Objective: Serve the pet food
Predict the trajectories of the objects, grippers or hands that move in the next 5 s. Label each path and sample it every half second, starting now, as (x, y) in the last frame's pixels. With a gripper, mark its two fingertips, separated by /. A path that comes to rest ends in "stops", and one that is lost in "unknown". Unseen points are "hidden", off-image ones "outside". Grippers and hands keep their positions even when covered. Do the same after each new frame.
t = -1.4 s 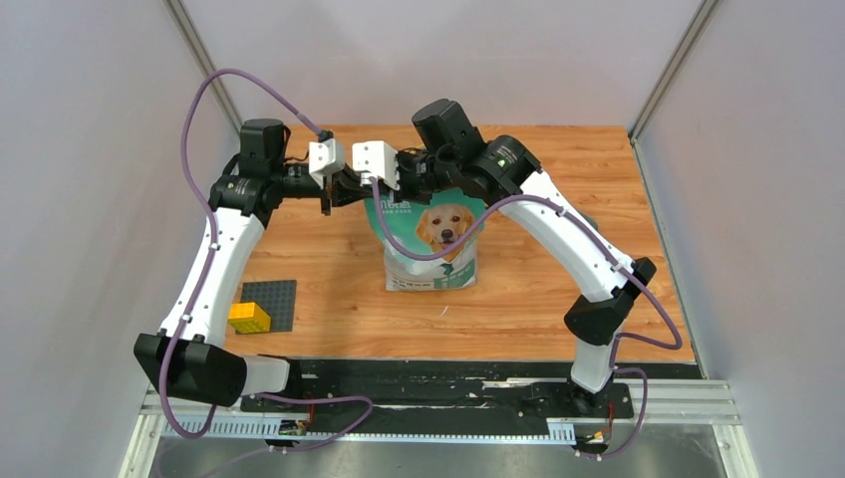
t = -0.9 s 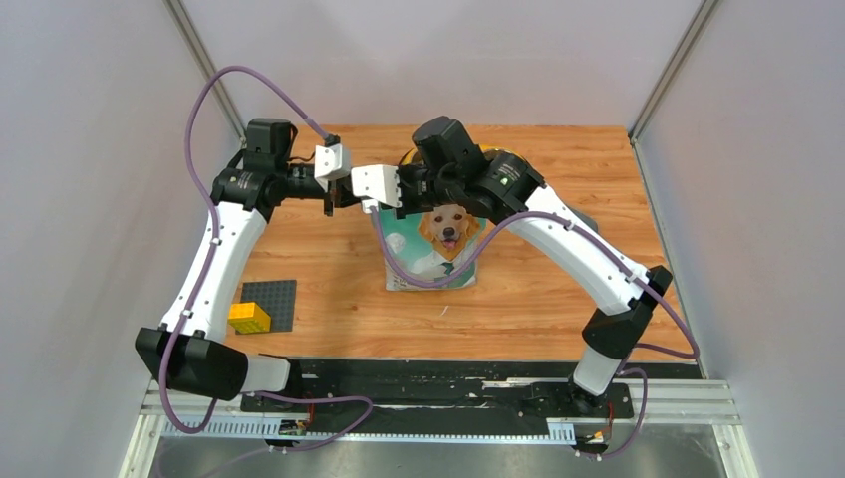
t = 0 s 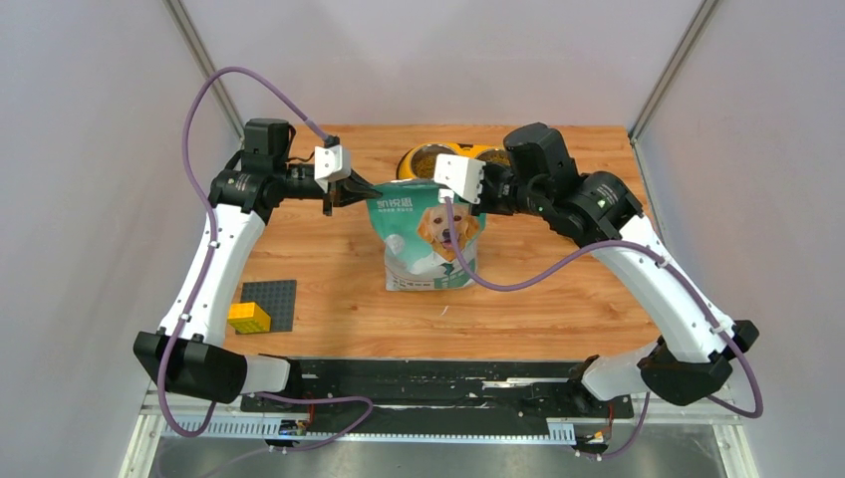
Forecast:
robot's left gripper: (380, 195)/(380, 195) (376, 183)/(378, 199) (377, 179)/(379, 197) (379, 187)/(380, 198) (381, 190)/(382, 193) (379, 194)/(379, 194) (380, 195)/(380, 195) (382, 194)/(382, 194) (378, 197)/(378, 197) (372, 174)/(376, 201) (375, 175)/(379, 197)
robot's right gripper: (477, 186)/(477, 184) (511, 179)/(519, 159) (443, 183)/(456, 141) (395, 197)/(395, 171) (384, 190)/(384, 182) (386, 191)/(386, 189) (399, 192)/(399, 190) (436, 189)/(436, 187) (523, 171)/(523, 169) (505, 184)/(520, 150) (437, 203)/(442, 157)

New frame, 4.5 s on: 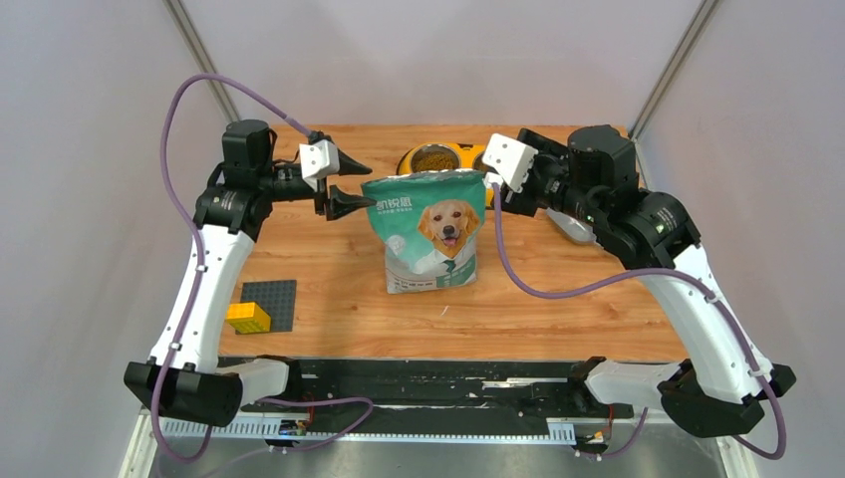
robot's left gripper: (371, 174)/(376, 201) (375, 175)/(379, 197) (377, 191)/(378, 195) (378, 195)/(378, 198) (381, 191)/(381, 191) (381, 192)/(381, 192) (383, 195)/(383, 195) (380, 200)/(380, 200) (379, 201)/(379, 201) (373, 181)/(379, 219) (315, 169)/(349, 193)
robot's right gripper: (502, 185)/(517, 150) (434, 204)/(438, 158) (386, 198)/(385, 163) (391, 190)/(390, 179) (389, 190)/(389, 189) (399, 188)/(399, 186) (424, 186)/(424, 184) (469, 176)/(469, 175) (508, 166)/(509, 164) (508, 176)/(526, 157) (532, 169)/(560, 155)

